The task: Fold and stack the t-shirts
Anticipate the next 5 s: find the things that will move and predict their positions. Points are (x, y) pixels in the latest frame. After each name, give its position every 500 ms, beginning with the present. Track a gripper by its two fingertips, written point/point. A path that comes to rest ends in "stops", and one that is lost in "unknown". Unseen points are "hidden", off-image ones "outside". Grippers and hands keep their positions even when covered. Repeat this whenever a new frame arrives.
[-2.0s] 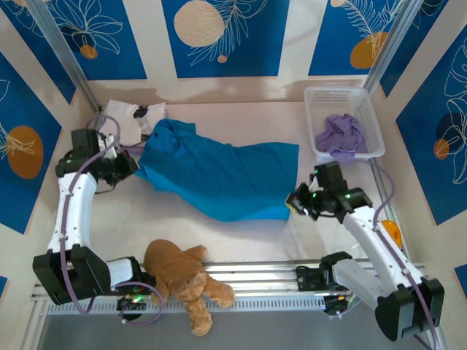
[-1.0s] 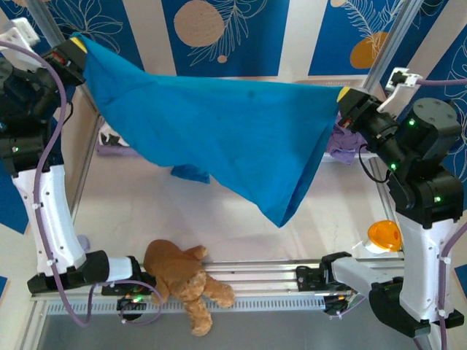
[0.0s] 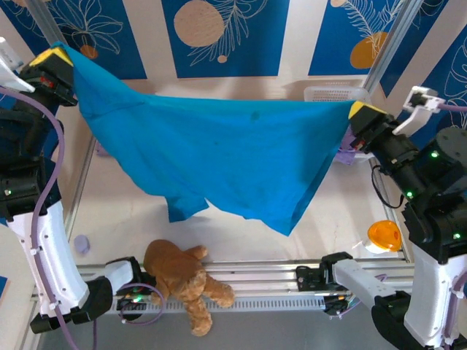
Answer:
teal t-shirt: (216, 147) (213, 174) (214, 191) (214, 194) (214, 195) (214, 195) (214, 192) (213, 181) (212, 170) (212, 157) (212, 143)
robot's left gripper: (60, 47)/(60, 47) (106, 103)/(106, 103) (120, 135)/(120, 135) (132, 149)/(132, 149) (135, 149)/(135, 149) (135, 148)/(135, 148) (135, 148)/(136, 148) (136, 148)/(136, 148) (131, 136)/(131, 136) (100, 80)/(100, 80) (75, 54)/(75, 54)
robot's right gripper: (356, 102)/(357, 102) (317, 160)/(318, 161) (310, 188)/(311, 188) (290, 170)/(290, 171) (277, 169)/(285, 173) (282, 180)/(289, 183) (283, 185)/(289, 187) (285, 186)/(285, 186) (290, 165)/(290, 166) (328, 122)/(328, 122) (354, 107)/(355, 107)

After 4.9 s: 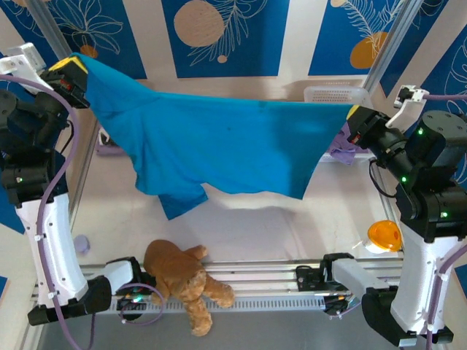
teal t-shirt: (213, 141) (209, 151) (207, 163) (204, 176) (216, 177) (224, 171) stops
robot's left gripper: (77, 58)/(77, 58) (86, 60)/(86, 60) (44, 60)/(44, 60) (56, 57)/(56, 57) (141, 76)/(142, 76) (175, 99)/(185, 96) (163, 107)/(175, 103) (159, 160)/(171, 154) (171, 202)/(183, 195) (169, 211)/(182, 204) (167, 212)/(181, 205)
robot's right gripper: (354, 108)/(355, 108) (341, 111)/(342, 111) (378, 121)/(378, 121) (369, 121)/(369, 121) (321, 120)/(322, 121) (308, 111)/(318, 115) (312, 137)/(324, 142) (293, 192)/(303, 199) (287, 198)/(296, 206) (291, 207)/(301, 214) (301, 206)/(311, 214)

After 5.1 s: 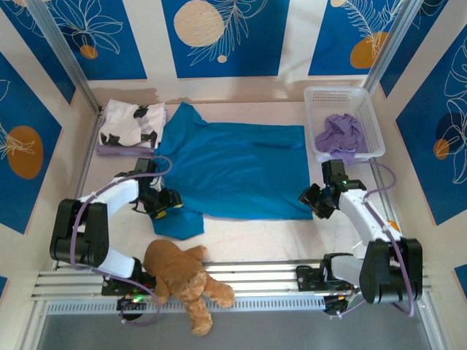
robot's left gripper: (167, 213)/(180, 206) (164, 201)/(178, 194) (151, 200)/(166, 192) (147, 211)/(160, 203) (146, 209)/(160, 202) (147, 202)/(161, 196) (145, 198)/(159, 192) (145, 201)/(159, 194) (143, 201)/(156, 194) (143, 202)/(156, 195) (145, 207)/(154, 203)
robot's right gripper: (303, 201)/(312, 210) (312, 199)/(321, 208) (314, 200)/(322, 210) (312, 203)/(319, 212) (306, 213)/(313, 220) (305, 210)/(313, 215) (308, 210)/(316, 215) (308, 215)/(315, 219) (309, 217)/(313, 219) (309, 214)/(310, 215) (308, 213)/(308, 213)

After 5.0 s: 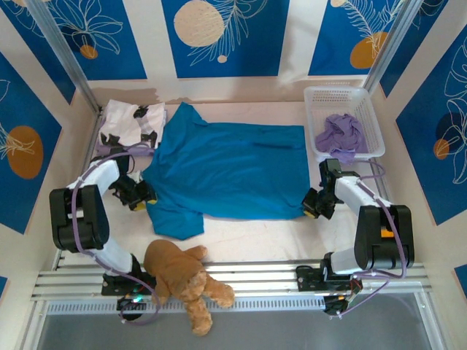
teal t-shirt: (224, 171) (224, 171) (224, 171) (224, 171) (225, 169) (225, 166) (225, 163) (225, 159) stops
robot's left gripper: (145, 207)/(154, 203) (145, 213)/(152, 209) (149, 210)/(149, 210) (153, 204)/(153, 204) (159, 191)/(159, 191) (160, 179)/(160, 179) (151, 173)/(151, 172) (149, 171)/(149, 171) (150, 168)/(150, 168) (148, 167)/(151, 164) (144, 174)/(153, 165)
robot's right gripper: (308, 213)/(308, 213) (307, 212)/(307, 212) (307, 208)/(307, 208) (310, 209)/(310, 209) (307, 210)/(307, 210) (309, 196)/(309, 196) (308, 188)/(309, 188) (312, 182)/(312, 182) (308, 176)/(309, 176) (304, 172)/(309, 177) (296, 171)/(303, 178)

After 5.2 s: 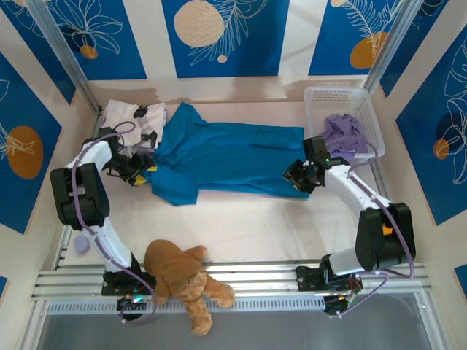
robot's left gripper: (146, 180)/(155, 170) (147, 181)/(157, 171) (141, 183)/(153, 174) (141, 189)/(152, 180) (141, 183)/(151, 175) (143, 183)/(153, 175) (138, 183)/(148, 176) (146, 197)/(153, 192) (150, 198)/(157, 194) (155, 199)/(159, 197) (158, 190)/(158, 190)
robot's right gripper: (287, 177)/(294, 183) (276, 181)/(283, 187) (286, 191)/(292, 197) (294, 193)/(301, 199) (277, 183)/(284, 188) (278, 189)/(284, 195) (266, 183)/(274, 187) (205, 191)/(214, 190) (190, 196)/(198, 193) (190, 200)/(196, 198) (193, 199)/(193, 199)

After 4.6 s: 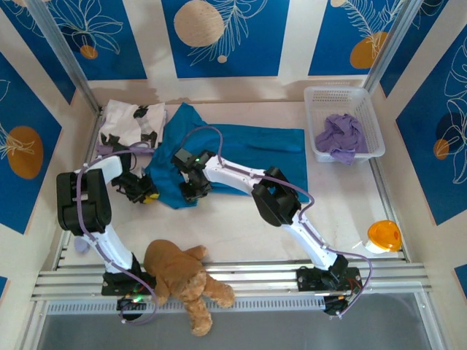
robot's left gripper: (155, 199)/(158, 197) (158, 189)/(158, 189) (162, 169)/(162, 169) (163, 170)/(164, 170) (171, 157)/(171, 157) (174, 145)/(178, 139) (169, 164)/(177, 155) (170, 164)/(176, 158) (173, 157)/(173, 156) (179, 143)/(180, 141) (179, 140)/(184, 132)
robot's right gripper: (190, 200)/(195, 198) (193, 198)/(193, 198) (195, 182)/(195, 182) (191, 176)/(191, 176) (202, 165)/(202, 165) (208, 150)/(215, 152) (220, 158)/(227, 160) (224, 156)/(231, 159) (225, 154)/(232, 157) (229, 158)/(236, 161) (240, 156)/(248, 159)

